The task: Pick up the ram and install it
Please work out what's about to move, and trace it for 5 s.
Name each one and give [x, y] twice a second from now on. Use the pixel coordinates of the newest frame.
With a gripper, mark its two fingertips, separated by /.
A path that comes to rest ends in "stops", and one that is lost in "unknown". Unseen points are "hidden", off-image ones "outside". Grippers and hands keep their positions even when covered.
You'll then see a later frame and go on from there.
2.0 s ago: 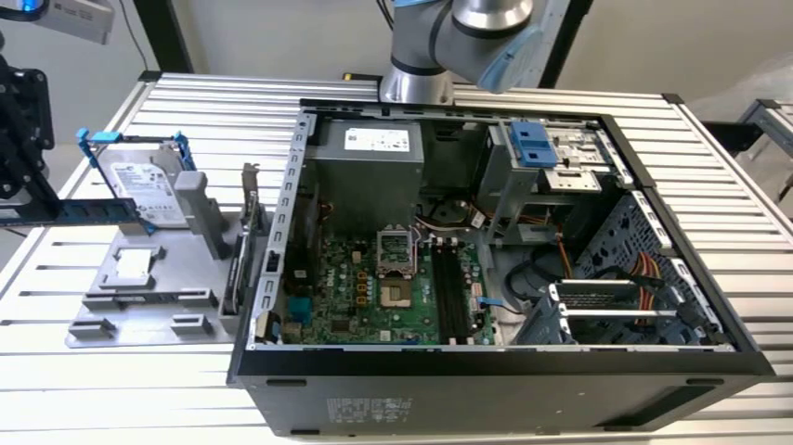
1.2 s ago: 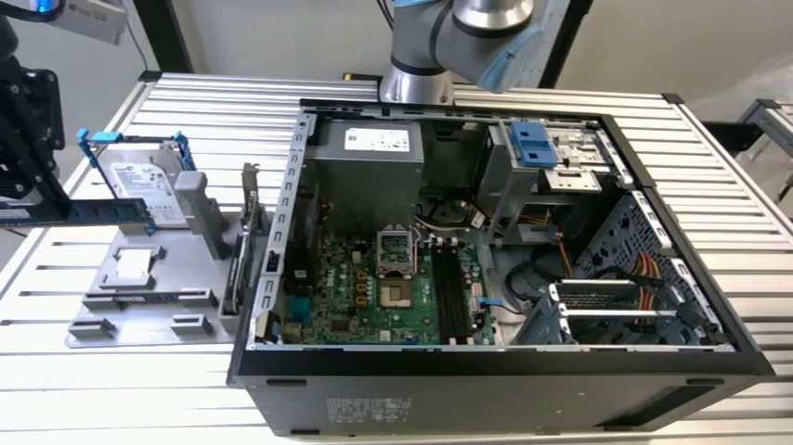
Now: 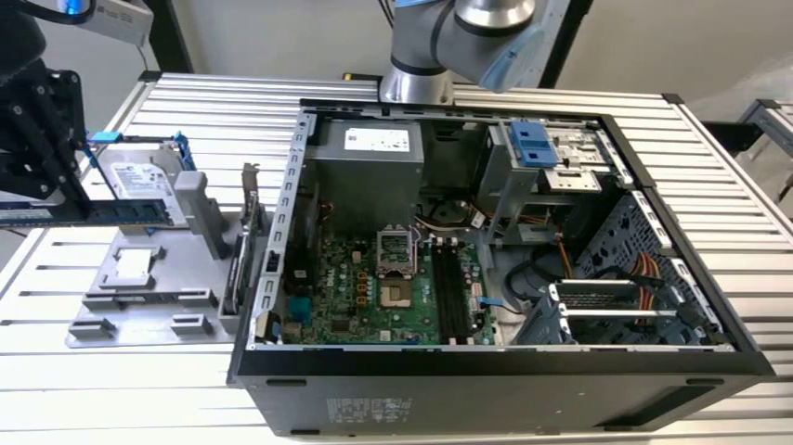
RAM stick: [76, 213] [86, 213] [97, 214] [107, 214] [117, 214] [127, 214] [137, 214] [147, 214] [156, 214] [165, 214] [175, 214]
gripper: [77, 212]/[77, 212] [87, 212]/[87, 212] [97, 213]/[97, 213] [108, 213]/[108, 213] [119, 213]/[119, 213] [130, 213]/[130, 213] [140, 213]/[140, 213] [149, 213]/[149, 213] [159, 213]/[159, 213] [169, 213]/[169, 213] [178, 213]/[178, 213]

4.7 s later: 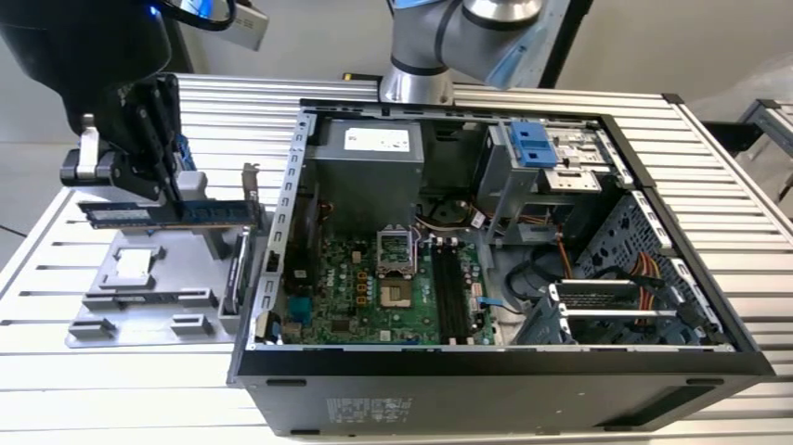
RAM stick: [170, 214] [179, 215] [188, 215] [197, 215] [206, 215] [214, 215] [224, 215] [233, 215] [242, 215] [254, 215] [266, 215]
gripper: [172, 213]/[172, 213] [182, 213]/[182, 213] [191, 214]/[191, 214] [201, 214]/[201, 214] [211, 214]/[211, 214] [219, 214]/[219, 214] [227, 214]/[227, 214] [236, 214]/[236, 214] [245, 214]/[245, 214] [254, 214]/[254, 214] [264, 214]/[264, 214]

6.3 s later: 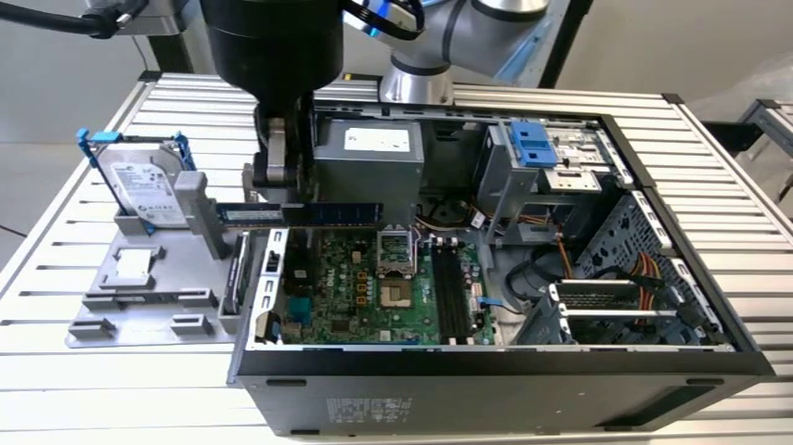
RAM stick: [299, 215] [312, 215] [324, 215] [336, 216] [348, 216] [359, 216] [372, 216] [386, 216] [399, 216] [413, 216] [426, 216]
gripper: [295, 215]/[295, 215] [312, 215]/[312, 215] [324, 215]/[324, 215] [335, 215]/[335, 215] [347, 215]/[347, 215] [359, 215]/[359, 215] [370, 215]/[370, 215] [383, 215]/[383, 215] [397, 216]/[397, 216] [410, 216]/[410, 216] [423, 216]/[423, 216]

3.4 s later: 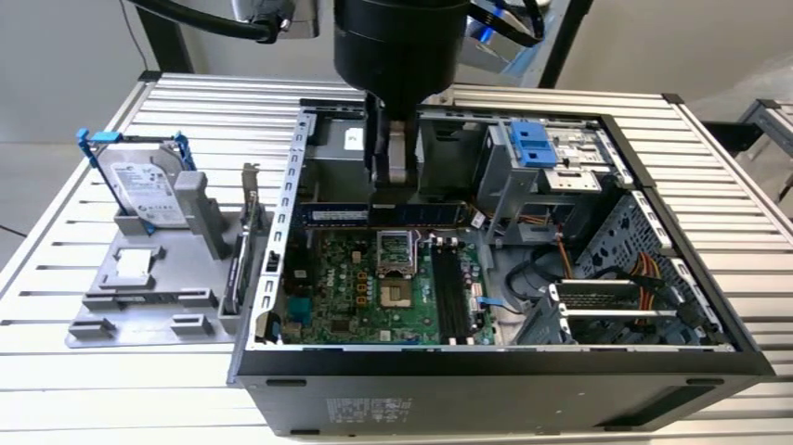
RAM stick: [383, 216] [396, 216] [410, 216] [424, 216] [436, 216] [449, 216] [462, 216] [474, 216] [483, 216] stops
gripper: [381, 215]/[381, 215] [394, 216]/[394, 216] [407, 216]/[407, 216] [421, 216]/[421, 216] [433, 216]/[433, 216] [445, 216]/[445, 216] [457, 216]/[457, 216] [467, 216]/[467, 216] [475, 216]/[475, 216] stops

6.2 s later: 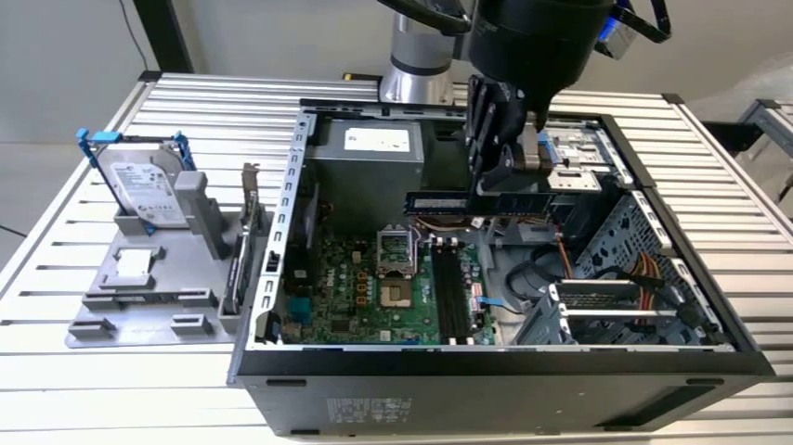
RAM stick: [481, 204] [478, 197] [475, 192] [473, 188] [472, 184] [471, 180] stops
gripper: [476, 205]/[476, 205] [474, 198]/[474, 198] [473, 192]/[473, 192] [472, 188]/[472, 188] [471, 185]/[471, 185] [470, 181]/[470, 181] stops

